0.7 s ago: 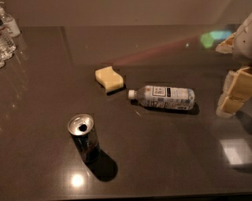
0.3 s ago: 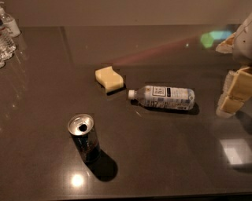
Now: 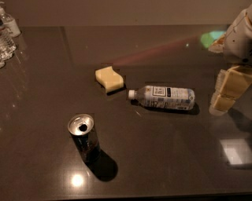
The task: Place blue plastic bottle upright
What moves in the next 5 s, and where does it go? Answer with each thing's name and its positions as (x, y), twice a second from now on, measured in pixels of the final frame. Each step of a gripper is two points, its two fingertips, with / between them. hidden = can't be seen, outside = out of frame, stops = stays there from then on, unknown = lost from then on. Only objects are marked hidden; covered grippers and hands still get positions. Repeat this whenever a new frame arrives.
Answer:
clear plastic bottle with blue label: (163, 98) (163, 98) (163, 98) (163, 98) (163, 98) (163, 98) (163, 98) (163, 97) (162, 93) (162, 86) (163, 77)
robot gripper with yellow fingers: (215, 113)/(210, 49) (195, 110)/(189, 51) (178, 111)/(172, 57) (166, 113)/(162, 64) (162, 115)/(160, 68) (158, 117)/(158, 72) (155, 116)/(156, 75) (154, 109)/(156, 83) (153, 102)/(155, 82) (152, 94)/(154, 75) (152, 83)/(154, 67)

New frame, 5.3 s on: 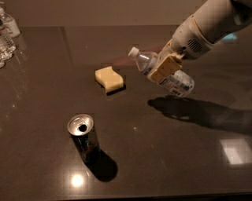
clear plastic bottle with blue label: (163, 73) (165, 68) (167, 65) (170, 65) (174, 66) (179, 67) (182, 69) (183, 72) (183, 75) (183, 78) (183, 80)
robot gripper with yellow fingers: (151, 79)/(153, 64) (153, 72)/(155, 59) (156, 70)/(158, 56) (160, 69)/(162, 55) (166, 70)/(168, 56) (172, 72)/(174, 58) (176, 75)/(178, 61) (177, 78)/(179, 64) (176, 80)/(179, 66) (177, 83)/(179, 69) (178, 85)/(180, 71)

